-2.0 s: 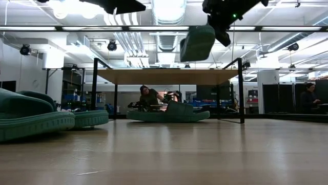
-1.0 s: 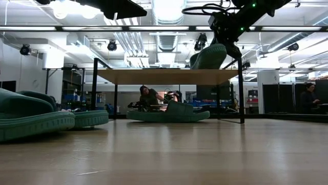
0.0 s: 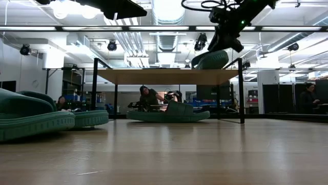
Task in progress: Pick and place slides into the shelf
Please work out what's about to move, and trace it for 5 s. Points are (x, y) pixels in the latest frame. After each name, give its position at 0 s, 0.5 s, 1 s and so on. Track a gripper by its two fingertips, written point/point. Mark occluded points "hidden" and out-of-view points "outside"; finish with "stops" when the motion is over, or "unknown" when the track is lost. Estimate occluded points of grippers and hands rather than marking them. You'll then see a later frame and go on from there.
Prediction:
robot's left gripper: (142, 10)/(145, 13) (142, 10)/(145, 13) (142, 11)/(145, 14) (139, 19)/(142, 24) (137, 23)/(140, 28) (137, 23)/(140, 28) (137, 24)/(140, 28) stops
robot's right gripper: (209, 53)/(208, 51) (209, 39)/(209, 38) (210, 23)/(208, 23) (214, 26)/(213, 25) (211, 41)/(208, 35) (210, 52)/(207, 46) (209, 57)/(206, 52) (209, 57)/(208, 54) (206, 56)/(206, 55) (204, 55)/(204, 55) (207, 58)/(207, 56)

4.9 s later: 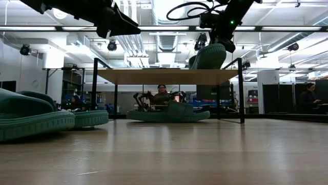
green slide sandal: (208, 58) (213, 62) (213, 62) (213, 62) (213, 62) (213, 62) (213, 62) (213, 62) (213, 62) (213, 61) (211, 59)
robot's left gripper: (137, 25)/(139, 31) (137, 25)/(139, 30) (137, 25)/(139, 31) (134, 27)/(137, 33) (131, 34)/(134, 40) (131, 32)/(133, 38) (131, 33)/(133, 39) (130, 35)/(132, 41) stops
robot's right gripper: (207, 57)/(207, 56) (209, 58)/(208, 55) (210, 50)/(210, 48) (205, 55)/(203, 50) (216, 28)/(214, 24) (232, 41)/(228, 34) (232, 57)/(226, 47) (229, 61)/(225, 52) (230, 63)/(227, 57) (229, 61)/(228, 60) (223, 53)/(223, 52)

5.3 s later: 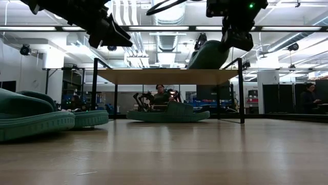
green slide sandal: (209, 57) (208, 58) (210, 59) (210, 61) (211, 63) stops
robot's right gripper: (220, 49)/(220, 49) (218, 51)/(218, 50) (219, 54)/(219, 53) (221, 59)/(221, 57) (222, 63)/(222, 57) (226, 65)/(225, 58) (218, 46)/(217, 43) outside outside outside outside

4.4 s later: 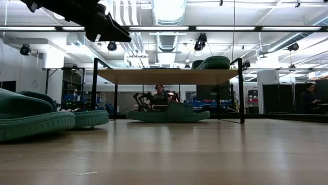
robot's left gripper: (128, 34)/(130, 39) (129, 34)/(130, 39) (137, 17)/(134, 14) (150, 42)/(154, 43) (153, 55)/(162, 56) (151, 82)/(165, 85) (151, 95)/(166, 97) (159, 102)/(173, 103) (164, 104)/(177, 106) (173, 105)/(185, 107) (174, 106)/(186, 108)
robot's right gripper: outside outside (247, 6)/(243, 8) (247, 3)/(244, 4) (247, 7)/(244, 8) (248, 10)/(244, 11) (248, 11)/(245, 13) stops

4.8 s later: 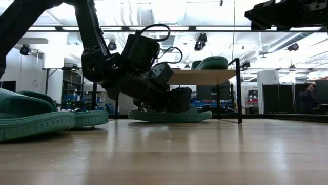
green slide sandal: (171, 114) (171, 113) (170, 113) (172, 114) (175, 107) (176, 95) (174, 75) (171, 44) (158, 31) (159, 42) (156, 49)
robot's left gripper: (174, 106)/(186, 108) (176, 106)/(183, 107) (182, 107)/(182, 107) (186, 106)/(186, 106) (192, 91)/(192, 91) (194, 79)/(194, 79) (192, 53)/(192, 53) (190, 22)/(190, 22) (177, 20)/(177, 20) (169, 34)/(169, 34) (170, 42)/(170, 42)

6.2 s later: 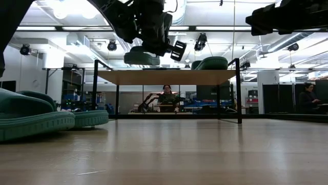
green slide sandal: (142, 57) (144, 58) (146, 60) (148, 62) (151, 63) stops
robot's left gripper: (156, 51)/(156, 51) (157, 51)/(158, 52) (154, 50)/(161, 53) (153, 48)/(166, 53) (153, 47)/(167, 52) (170, 28)/(184, 30) (165, 11)/outside (117, 4)/(116, 3) (95, 6)/(95, 5) (94, 14)/(93, 13) (93, 14)/(93, 13)
robot's right gripper: (249, 19)/(246, 20) (249, 19)/(246, 20) (249, 19)/(246, 20) (249, 19)/(246, 20) (249, 19)/(246, 20) (250, 20)/(246, 21) (249, 18)/(246, 19) (238, 4)/(236, 5) (200, 11)/(200, 11) (174, 20)/(178, 16) (162, 45)/(166, 40)

